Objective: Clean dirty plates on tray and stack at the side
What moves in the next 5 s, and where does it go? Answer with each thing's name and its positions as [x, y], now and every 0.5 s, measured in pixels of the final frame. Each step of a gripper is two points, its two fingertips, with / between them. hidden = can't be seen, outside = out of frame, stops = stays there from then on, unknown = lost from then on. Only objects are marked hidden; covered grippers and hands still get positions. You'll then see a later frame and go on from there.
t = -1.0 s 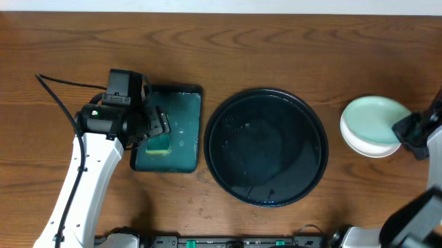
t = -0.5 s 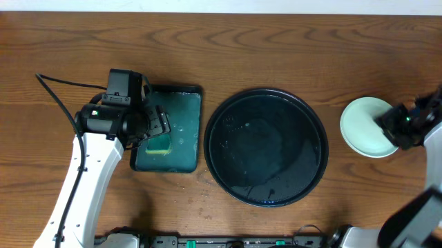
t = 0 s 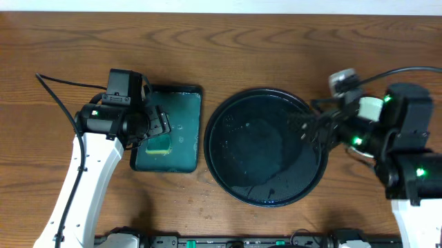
robot's left gripper: [135, 132]/[163, 123] [135, 132]/[163, 123] [135, 131]/[163, 123] [135, 132]/[163, 123] [135, 132]/[163, 123] [135, 132]/[163, 123] [134, 128]/[162, 119] [117, 133]/[144, 127] [118, 140]/[144, 135] [123, 143]/[149, 139] [123, 143]/[149, 139]
robot's right gripper: [283, 119]/[308, 105] [270, 138]/[295, 120] [298, 146]/[338, 119] [294, 152]/[330, 135] [293, 152]/[327, 138] stops

